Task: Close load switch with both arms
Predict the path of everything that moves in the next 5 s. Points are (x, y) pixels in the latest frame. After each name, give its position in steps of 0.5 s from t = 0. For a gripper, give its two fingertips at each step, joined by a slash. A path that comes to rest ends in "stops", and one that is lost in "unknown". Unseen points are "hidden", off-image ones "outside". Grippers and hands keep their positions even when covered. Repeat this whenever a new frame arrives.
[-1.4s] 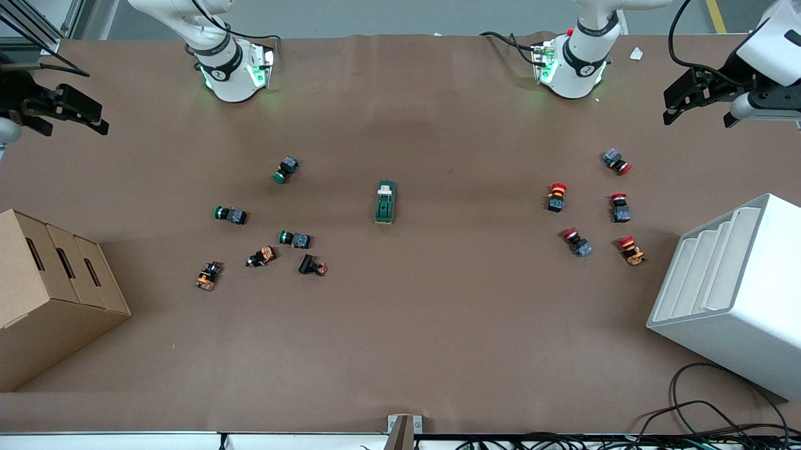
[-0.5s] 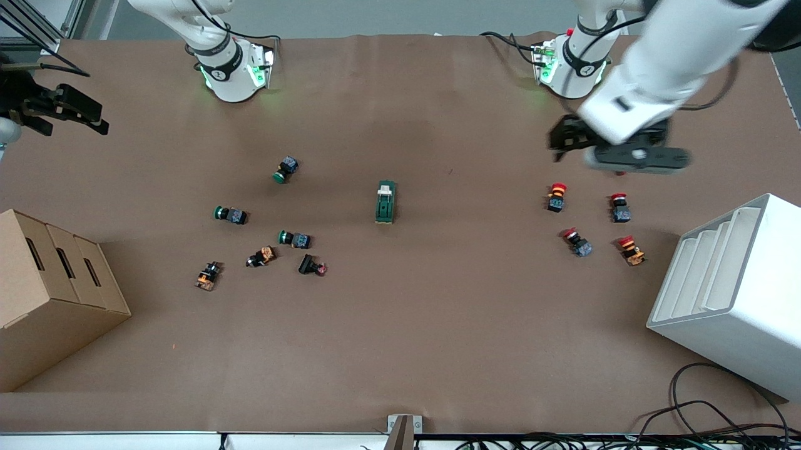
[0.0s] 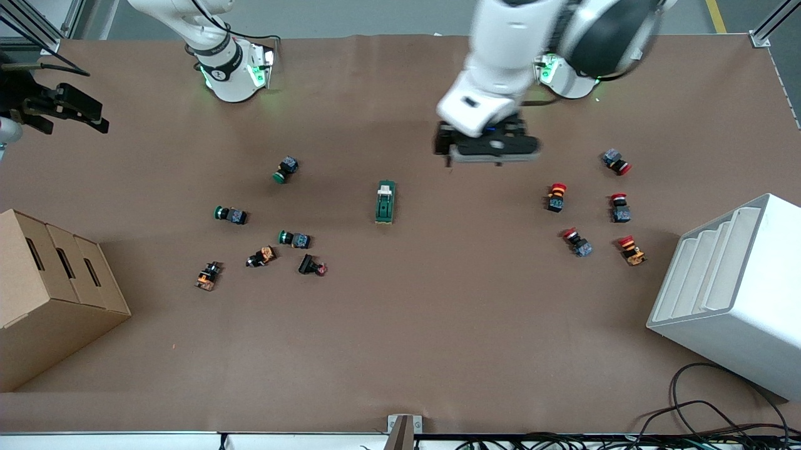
robot's left gripper: (449, 163)/(495, 162) (382, 167)/(420, 159) (360, 177)/(392, 170) (366, 184)/(398, 181) (370, 190)/(400, 190) stops
robot's right gripper: (54, 129)/(106, 128) (70, 146)/(118, 145) (92, 169)/(137, 168) (128, 168)/(172, 176) (205, 190)/(244, 204) (272, 204)/(305, 222) (347, 191)/(376, 209) (372, 183)/(398, 199) (383, 181)/(407, 196) (385, 187)/(409, 202) (384, 199)/(408, 217)

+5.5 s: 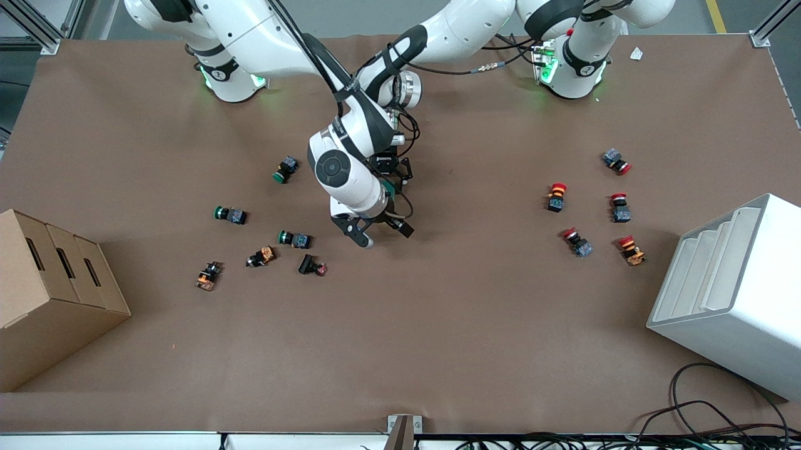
robot's left gripper: (369, 195)/(400, 195) (369, 196)/(399, 196) (368, 197)/(398, 197) (369, 198)/(399, 195) (351, 193)/(386, 187) (387, 191)/(428, 186) (469, 207)/(519, 206) (551, 227)/(604, 228) (596, 219)/(650, 218) (655, 173)/(712, 176) (657, 144)/(712, 146)
robot's right gripper: (385, 213)/(409, 232) (387, 221)/(410, 239) (341, 247)/(368, 262) (232, 250)/(266, 256) (120, 225)/(161, 223) (63, 204)/(108, 202) (47, 202)/(95, 199) (47, 194)/(95, 191) (43, 192)/(93, 190) (31, 181)/(82, 178) (24, 158)/(76, 156)

